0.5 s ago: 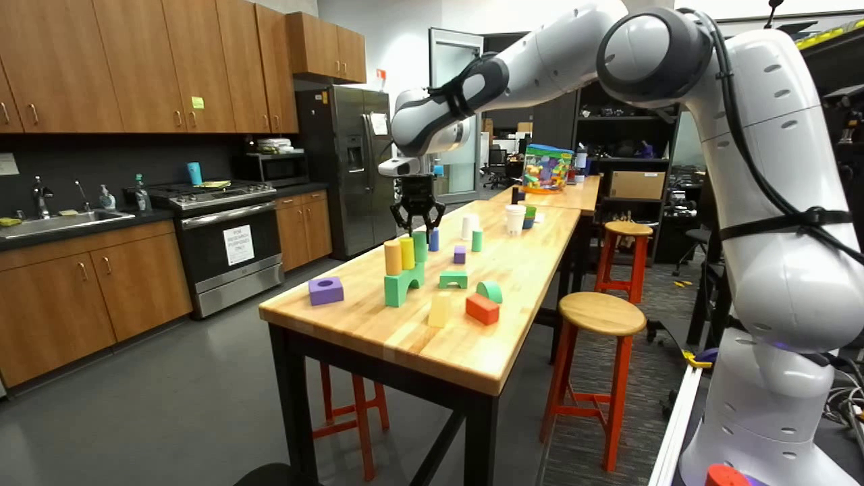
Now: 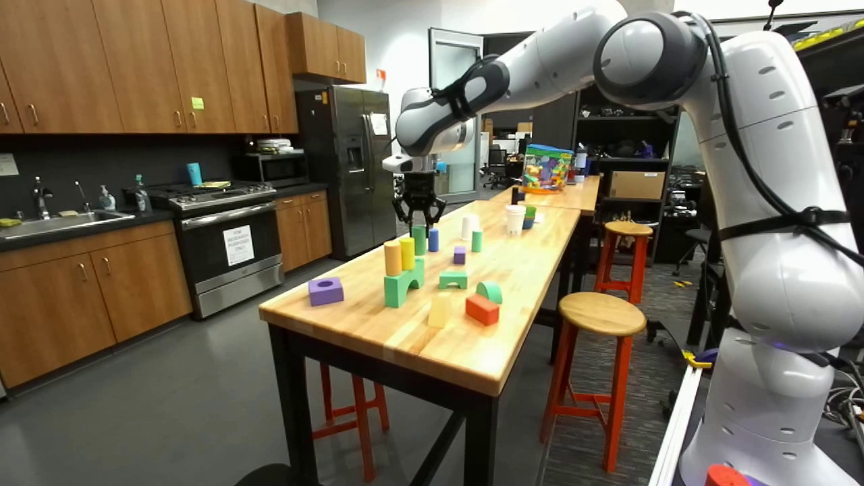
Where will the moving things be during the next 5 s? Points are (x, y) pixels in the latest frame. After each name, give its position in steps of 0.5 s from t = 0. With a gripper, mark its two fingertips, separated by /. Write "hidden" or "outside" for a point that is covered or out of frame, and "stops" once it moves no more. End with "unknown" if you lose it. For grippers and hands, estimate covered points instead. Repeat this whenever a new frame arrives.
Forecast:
gripper: (413, 236)/(427, 237) (412, 237)/(425, 238) (410, 237)/(423, 238) (409, 239)/(423, 240) (410, 242)/(423, 242) (409, 242)/(423, 243) (402, 239)/(429, 241) (400, 238)/(431, 240) (395, 213)/(428, 217) (411, 174)/(444, 179) (456, 177)/(485, 188)

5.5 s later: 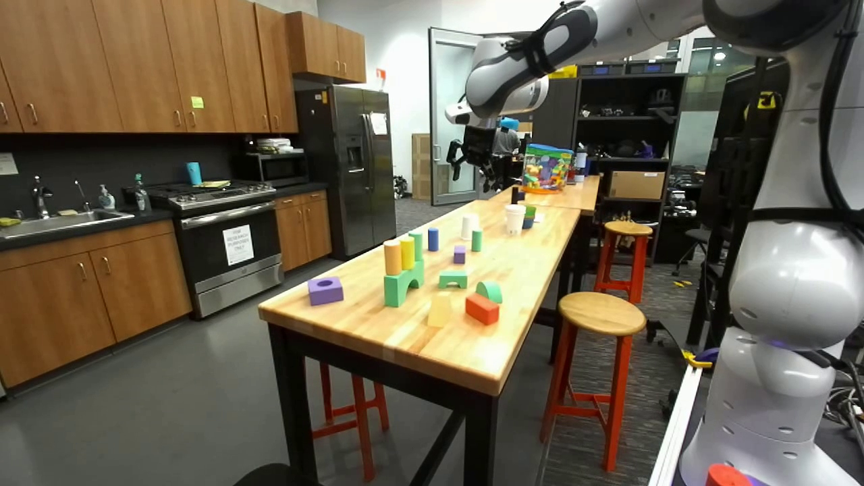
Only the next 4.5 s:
gripper: (456, 181)/(485, 192) (448, 188)/(470, 202) (449, 188)/(461, 203) (449, 189)/(457, 203) (465, 190)/(461, 201) (476, 194)/(463, 202) (484, 203)/(473, 213) (500, 219)/(491, 227) (497, 220)/(488, 226) (512, 220)/(505, 223)

